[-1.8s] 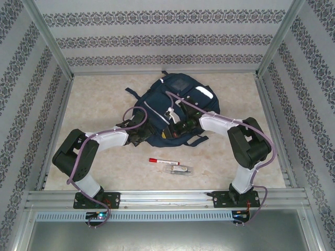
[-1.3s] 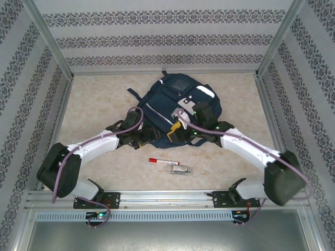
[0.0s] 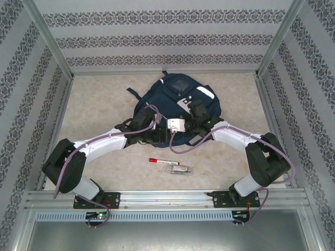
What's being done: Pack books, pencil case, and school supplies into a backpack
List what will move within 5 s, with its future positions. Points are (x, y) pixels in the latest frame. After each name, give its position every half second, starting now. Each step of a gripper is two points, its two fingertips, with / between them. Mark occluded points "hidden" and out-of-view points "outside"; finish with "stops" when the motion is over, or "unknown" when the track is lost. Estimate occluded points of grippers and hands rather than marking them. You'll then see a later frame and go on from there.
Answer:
navy blue backpack: (177, 110) (177, 110) (177, 110) (177, 110) (177, 113) (179, 114) (181, 112) (183, 111) stops
left gripper: (170, 137)/(170, 133) (166, 136)/(166, 132) (163, 134)/(163, 131) (160, 133)/(160, 130) (156, 131)/(156, 128) (149, 127)/(149, 124) (151, 130)/(151, 126) (152, 129)/(152, 125) (155, 126)/(153, 118) (159, 126)/(157, 116) (162, 125)/(160, 118)
right gripper: (176, 131)/(177, 127) (177, 131)/(177, 127) (177, 132)/(178, 128) (177, 132)/(178, 128) (173, 135)/(173, 132) (176, 132)/(176, 129) (171, 130)/(171, 126) (167, 130)/(166, 126) (172, 125)/(172, 122) (176, 122)/(176, 119) (174, 122)/(174, 119)

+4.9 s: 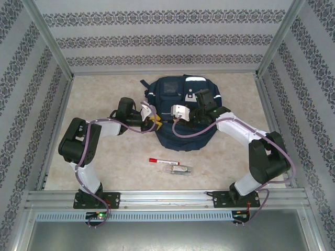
clear plastic stationery case: (178, 169) (178, 169) (178, 169) (178, 169) (178, 169) (178, 169) (178, 169) (178, 169) hidden hidden (186, 140)
left gripper: (161, 126)/(160, 118) (163, 126)/(162, 121) (163, 125)/(162, 123) (154, 115)/(154, 113) (150, 106)/(148, 102) (145, 118)/(144, 111) (139, 138)/(139, 134) (139, 147)/(139, 143) (141, 147)/(141, 143) (143, 147)/(143, 143) (156, 135)/(158, 130)
right gripper: (174, 122)/(174, 119) (175, 123)/(175, 120) (177, 124)/(177, 121) (179, 125)/(179, 122) (177, 130)/(177, 127) (175, 130)/(174, 125) (179, 148)/(179, 138) (186, 178)/(186, 165) (186, 177)/(186, 166) (186, 176)/(186, 167) (189, 158)/(193, 152)

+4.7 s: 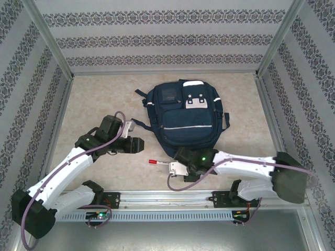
navy blue backpack: (185, 118) (185, 118) (185, 118) (186, 115) (186, 116) (184, 115) (174, 112) (169, 110) (169, 110) (166, 107) (165, 107)
clear plastic stationery case: hidden (191, 136) (209, 124) (199, 134) (187, 140) (191, 129) hidden hidden hidden hidden hidden
left gripper: (144, 147)/(144, 143) (162, 134)/(165, 128) (172, 141)/(175, 137) (176, 122)/(177, 120) (178, 116)/(179, 113) (177, 117)/(179, 114) (175, 113)/(177, 111) (176, 113)/(177, 110) (175, 113)/(177, 110) (174, 112)/(175, 109) (171, 110)/(172, 107)
right gripper: (186, 175)/(186, 167) (194, 148)/(199, 144) (205, 136)/(212, 134) (195, 146)/(202, 145) (184, 150)/(190, 147) (184, 135)/(189, 130) (179, 123)/(183, 118) (178, 118)/(182, 113) (178, 115)/(184, 108) (178, 110)/(183, 103) (176, 109)/(182, 102)

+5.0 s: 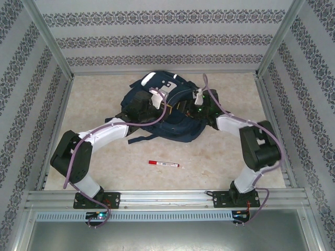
navy blue backpack: (165, 107) (163, 105) (160, 105) (159, 106) (158, 107) (159, 108) (161, 109) (163, 110) stops
red-capped white marker: (164, 164) (164, 164) (164, 164) (165, 162) (171, 139) (176, 123) hidden hidden hidden hidden hidden
left gripper: (171, 110)/(172, 107) (165, 112)/(166, 109) (160, 117)/(161, 114) (157, 117)/(158, 114) (157, 114)/(158, 111) (159, 113)/(159, 109) (160, 117)/(162, 112) (162, 120)/(164, 114) (161, 119)/(161, 113) (157, 117)/(157, 112) (152, 119)/(153, 115)
right gripper: (176, 109)/(182, 102) (170, 158)/(172, 147) (162, 168)/(163, 159) (161, 164)/(161, 159) (168, 139)/(171, 135) (176, 121)/(180, 118) (182, 122)/(186, 117) (187, 122)/(192, 115) (184, 130)/(187, 124) (175, 136)/(176, 131) (164, 129)/(166, 125)

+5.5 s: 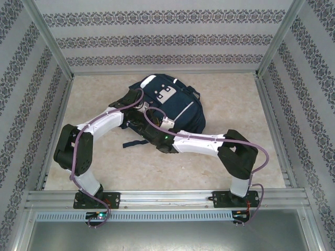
navy blue backpack: (166, 110) (166, 110) (166, 110) (165, 110) (165, 110) (165, 111) (165, 112) (165, 112) (165, 112) (165, 113) (166, 117)
left gripper: (147, 121)/(150, 117) (146, 121)/(149, 117) (150, 121)/(152, 117) (149, 124)/(152, 121) (149, 124)/(152, 121) (146, 123)/(150, 120) (146, 123)/(149, 119) (146, 123)/(149, 119) (145, 125)/(149, 121) (147, 123)/(151, 119) (148, 109)/(150, 105)
right gripper: (154, 122)/(157, 120) (153, 122)/(157, 120) (153, 123)/(156, 121) (157, 129)/(159, 127) (156, 131)/(158, 129) (151, 126)/(155, 124) (149, 124)/(152, 122) (150, 124)/(153, 122) (155, 129)/(158, 126) (164, 136)/(166, 132) (160, 142)/(161, 137)

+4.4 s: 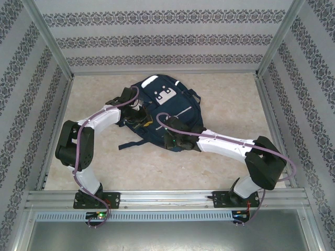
navy blue backpack: (164, 112) (166, 116) (167, 120) (167, 121) (168, 121) (170, 120) (171, 120) stops
left gripper: (147, 125)/(152, 122) (148, 112)/(150, 108) (144, 109)/(144, 104) (136, 127)/(139, 121) (135, 134)/(139, 129) (136, 135)/(139, 132) (139, 133)/(142, 130) (143, 130)/(145, 128) stops
right gripper: (165, 134)/(167, 131) (161, 140)/(162, 136) (156, 145)/(157, 140) (150, 146)/(151, 141) (146, 142)/(148, 137) (145, 137)/(148, 134) (149, 135)/(151, 132) (152, 133)/(155, 130) (150, 132)/(153, 129) stops

